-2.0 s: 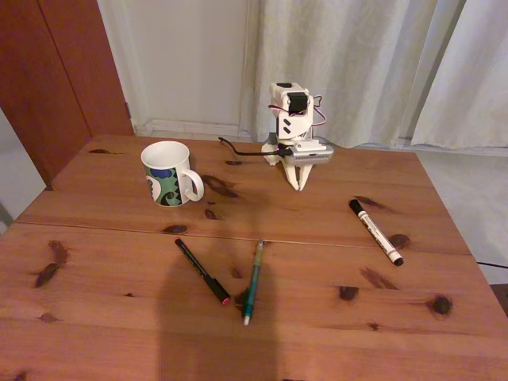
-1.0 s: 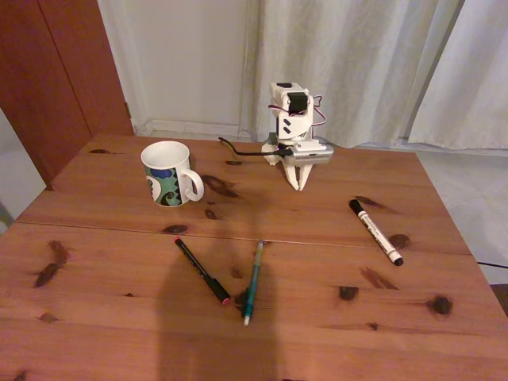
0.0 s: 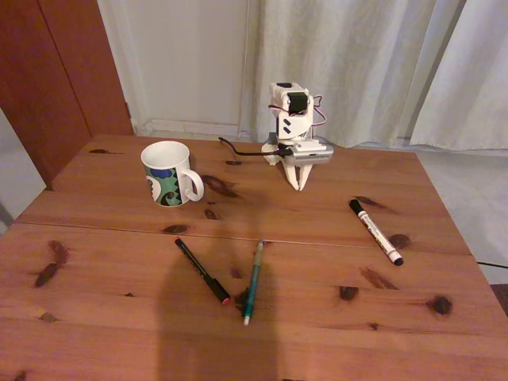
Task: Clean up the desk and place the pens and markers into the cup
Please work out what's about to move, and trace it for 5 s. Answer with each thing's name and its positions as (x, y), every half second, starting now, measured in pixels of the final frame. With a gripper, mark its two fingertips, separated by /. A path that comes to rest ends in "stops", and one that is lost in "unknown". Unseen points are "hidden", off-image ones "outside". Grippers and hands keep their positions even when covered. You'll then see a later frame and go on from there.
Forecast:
gripper: (298, 190)/(298, 190) (298, 189)/(298, 189) (303, 178)/(303, 178) (326, 205)/(326, 205) (352, 216)/(352, 216) (354, 201)/(353, 201) (354, 204)/(354, 205) (368, 212)/(368, 212) (368, 217)/(362, 219) (367, 215)/(361, 218) (373, 216)/(366, 219)

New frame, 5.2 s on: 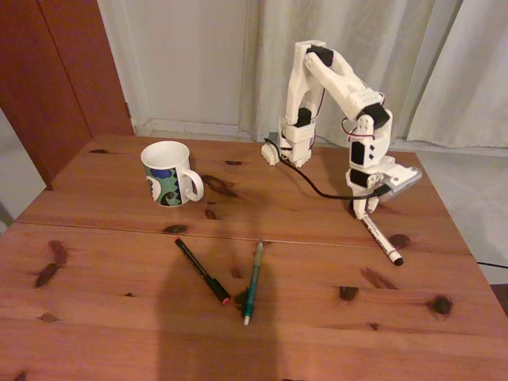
white marker with black cap: (376, 232) (375, 232) (374, 232) (355, 225) (270, 188) (196, 133) (165, 123) (152, 107) (144, 105) (142, 119) (149, 145)
gripper: (373, 216)/(366, 219) (374, 224)/(368, 227) (370, 226)/(365, 228) (359, 223)/(355, 224) (272, 204)/(267, 203) (201, 152)/(197, 151) (171, 138)/(169, 136) (157, 122)/(155, 120) (150, 120)/(150, 119) (142, 126)/(142, 125) (146, 125)/(145, 123)

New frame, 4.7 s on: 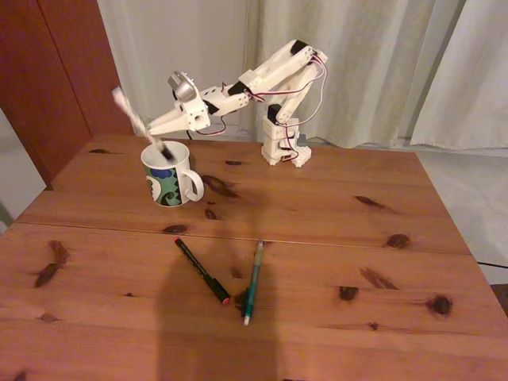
white marker with black cap: (143, 122) (153, 160) stops
gripper: (143, 128)/(143, 126) (147, 127)/(146, 125) (180, 164)/(180, 164) (227, 189)/(226, 188) (255, 218)/(255, 218) (271, 235)/(271, 235) (265, 247)/(265, 247) (256, 256)/(254, 256) (262, 257)/(255, 255) (265, 256)/(257, 254) (264, 261)/(257, 258)

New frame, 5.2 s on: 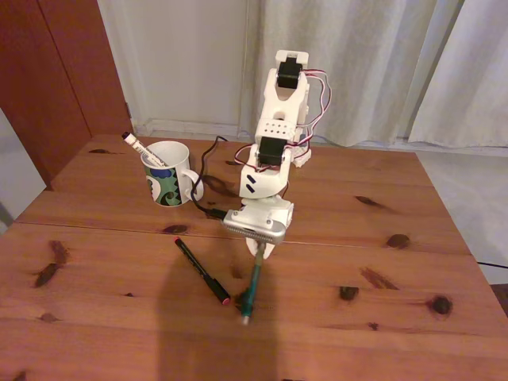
teal pen: (253, 282) (238, 261) (204, 202) (168, 148) (151, 125) (138, 110) (138, 127) (142, 149) (151, 163) (155, 165) (155, 165)
gripper: (264, 261)/(259, 259) (250, 252)/(248, 251) (239, 199)/(237, 199) (185, 155)/(183, 155) (162, 133)/(161, 133) (157, 129)/(156, 128) (158, 142)/(158, 141) (156, 145)/(155, 144) (155, 146)/(154, 143) (152, 137)/(152, 137) (190, 152)/(190, 152)

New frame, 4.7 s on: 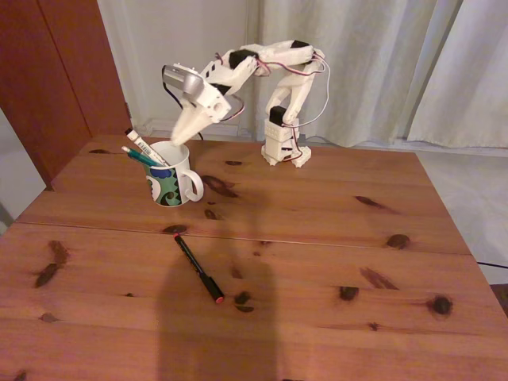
gripper: (168, 145)/(168, 145) (191, 152)/(191, 152) (193, 154)/(193, 154) (198, 162)/(198, 162) (194, 161)/(194, 161) (197, 168)/(197, 168) (206, 190)/(206, 190) (212, 199)/(212, 199) (205, 223)/(205, 223) (204, 242)/(205, 241) (199, 250)/(207, 242)

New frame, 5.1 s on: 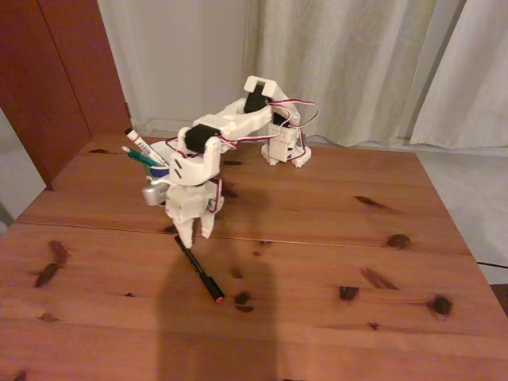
gripper: (193, 249)/(201, 242) (185, 255)/(193, 248) (177, 250)/(186, 243) (177, 253)/(186, 246) (176, 254)/(177, 253) (175, 254)/(176, 254) (156, 250)/(157, 249) (158, 249)/(158, 249) (175, 242)/(175, 242) (176, 250)/(176, 250) (174, 252)/(176, 250)

